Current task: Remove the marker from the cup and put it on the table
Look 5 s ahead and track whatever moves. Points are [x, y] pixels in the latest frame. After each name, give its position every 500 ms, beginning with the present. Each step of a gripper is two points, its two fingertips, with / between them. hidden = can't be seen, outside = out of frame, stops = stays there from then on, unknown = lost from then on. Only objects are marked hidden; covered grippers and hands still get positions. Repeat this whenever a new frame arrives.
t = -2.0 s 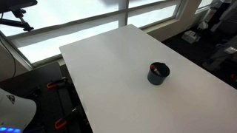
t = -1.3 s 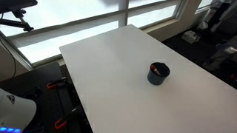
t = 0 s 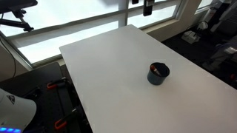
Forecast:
gripper: [147, 14]/[136, 3] [155, 13]/[141, 4] [160, 25]/[148, 14] [176, 36]/[166, 23] [173, 46]/[166, 33] [169, 47]/[163, 34] [167, 45]/[160, 34] [164, 41]/[157, 29] [163, 46]/[156, 34] [158, 62]/[153, 50] [156, 65]/[152, 56]

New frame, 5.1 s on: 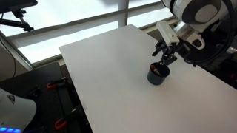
marker with red cap: [157, 71] [157, 71] [157, 71] [157, 71] [155, 71] [154, 70] [153, 63] [151, 52] [148, 40] [145, 40] [141, 47]
gripper: [157, 66]/[153, 56] [159, 66]/[156, 57] [157, 69]/[154, 60] [159, 73]/[157, 65] [155, 75]/[154, 67] [151, 73]/[151, 70] [155, 67]/[154, 65] [160, 52]/[158, 49] [151, 39]/[149, 38] [140, 47]/[138, 46] [137, 54]/[135, 52]

